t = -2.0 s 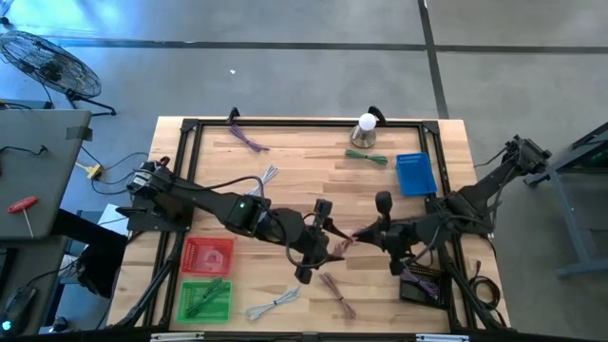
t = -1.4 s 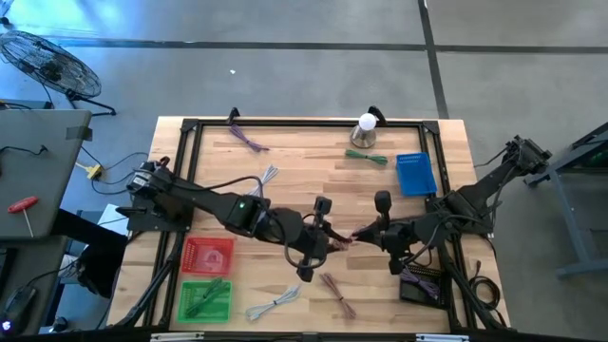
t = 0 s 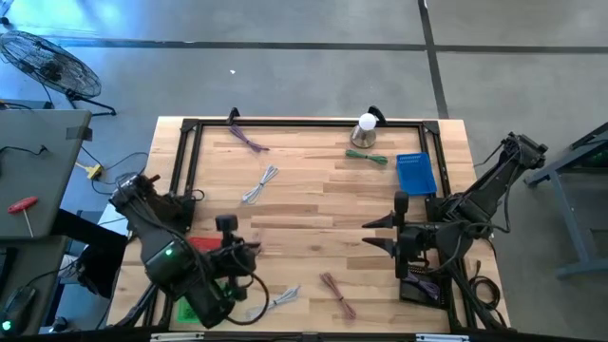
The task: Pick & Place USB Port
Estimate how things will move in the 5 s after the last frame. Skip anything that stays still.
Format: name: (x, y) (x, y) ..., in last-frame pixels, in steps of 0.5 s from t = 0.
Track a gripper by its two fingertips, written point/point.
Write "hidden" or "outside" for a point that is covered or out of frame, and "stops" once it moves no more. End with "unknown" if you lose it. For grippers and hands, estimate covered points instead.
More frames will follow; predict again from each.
red cable bundle: (250, 249) (228, 255) (216, 257) (212, 254) stops
robot's left gripper: (261, 245)/(261, 248) (242, 272)/(242, 274) (223, 270)/(223, 273) (202, 242)/(203, 244) (209, 245)/(209, 247) (211, 252)/(212, 254) (209, 247)/(213, 256) (234, 217)/(239, 229) (243, 166)/(251, 177) (252, 157)/(261, 164) (257, 171)/(264, 179)

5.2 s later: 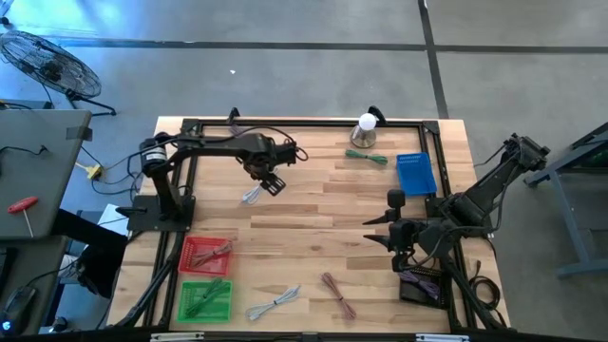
white cable bundle: (260, 184) (260, 185) (259, 185) (261, 184) (288, 179) (318, 219) (325, 226) (333, 232) (346, 221) (364, 199) (392, 173)
robot's left gripper: (258, 175)/(265, 183) (257, 181)/(264, 188) (259, 181)/(265, 188) (263, 182)/(263, 182) (286, 183)/(286, 183) (320, 220)/(320, 220) (332, 237)/(332, 237) (334, 235)/(334, 235) (334, 234)/(334, 236) (328, 232)/(327, 238) (325, 233)/(324, 240)
robot's right gripper: (364, 235)/(363, 225) (364, 235)/(363, 225) (364, 235)/(363, 225) (364, 235)/(363, 225) (364, 235)/(363, 225) (355, 227)/(356, 216) (343, 238)/(341, 228) (336, 242)/(333, 232) (334, 238)/(334, 237) (342, 208)/(342, 207) (384, 160)/(384, 160)

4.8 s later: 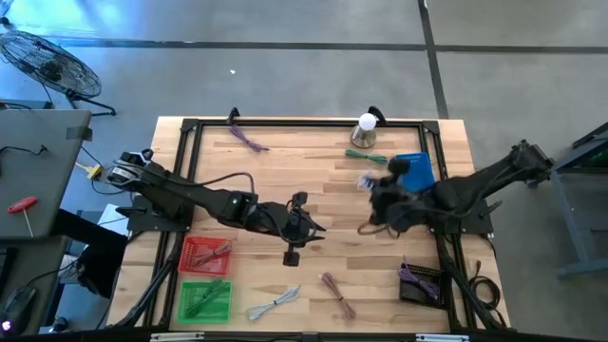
white cable bundle: (374, 185) (411, 163) (416, 171) (414, 176) stops
robot's right gripper: (363, 179)/(363, 179) (410, 146)/(410, 146) (411, 162)/(411, 162) (422, 171)/(422, 171) (414, 171)/(419, 167) (387, 167)/(391, 161) (376, 163)/(379, 157) (369, 161)/(371, 155) (371, 158)/(374, 153) (372, 159)/(375, 154) (373, 163)/(374, 162)

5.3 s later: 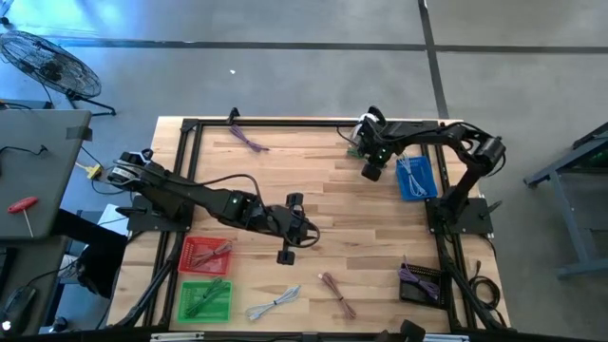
green cable bundle: (367, 156) (368, 165) (361, 188) (351, 214) (344, 235) (343, 234) (340, 231) (322, 224) hidden hidden hidden
robot's left gripper: (317, 232)/(316, 238) (316, 232)/(315, 238) (318, 231)/(318, 239) (333, 223)/(332, 246) (341, 222)/(341, 246) (344, 220)/(343, 244) (342, 227)/(342, 229) (335, 220)/(335, 221) (283, 232)/(284, 233) (222, 268)/(222, 269) (211, 285)/(211, 286)
robot's right gripper: (376, 162)/(376, 161) (378, 168)/(379, 167) (364, 206)/(364, 206) (348, 234)/(348, 233) (345, 234)/(345, 233) (345, 234)/(345, 233) (345, 231)/(344, 230) (346, 238)/(344, 227) (355, 241)/(351, 227) stops

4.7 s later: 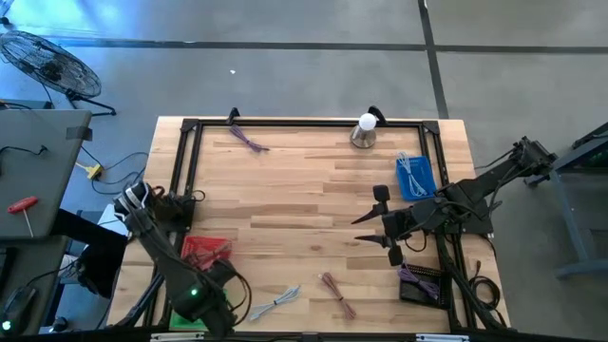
robot's left gripper: (208, 285)/(208, 286) (220, 281)/(220, 282) (224, 281)/(224, 282) (203, 308)/(203, 309) (188, 319)/(189, 320) (184, 314)/(185, 314) (183, 319)/(184, 320) (187, 318)/(187, 320) (194, 311)/(195, 313) (188, 305)/(195, 317) (218, 277)/(226, 288)
robot's right gripper: (354, 238)/(351, 225) (354, 236)/(351, 223) (354, 234)/(352, 222) (355, 234)/(353, 221) (355, 234)/(353, 221) (355, 234)/(353, 222) (355, 234)/(353, 222) (356, 234)/(353, 222) (357, 234)/(355, 222) (357, 233)/(355, 221) (361, 252)/(356, 241)

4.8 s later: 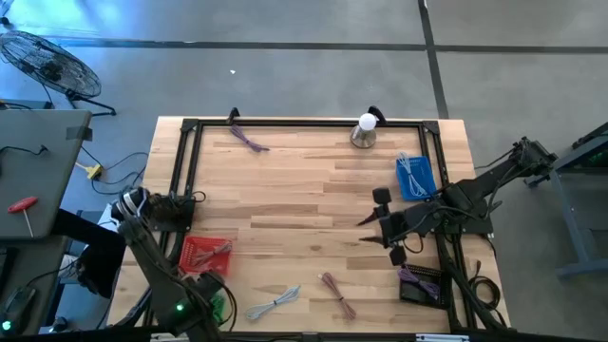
red cable bundle: (338, 295) (338, 295) (338, 295) (338, 295) (338, 295) (338, 295) (338, 295) (336, 295) (331, 301) (322, 315) (313, 330)
robot's left gripper: (192, 293)/(200, 304) (248, 262)/(254, 274) (257, 267)/(261, 282) (260, 275)/(264, 290) (262, 286)/(265, 301) (261, 285)/(265, 300) (262, 282)/(266, 298) (262, 283)/(266, 298) (267, 281)/(269, 297) (280, 289)/(283, 304) (310, 324)/outside
robot's right gripper: (358, 239)/(355, 227) (354, 258)/(351, 247) (350, 262)/(347, 250) (342, 291)/(341, 280) (339, 298)/(340, 287) (340, 297)/(343, 287) (339, 298)/(342, 289) (341, 290)/(342, 287) (333, 288)/(333, 288) (326, 322)/(325, 322) (320, 323)/(320, 323)

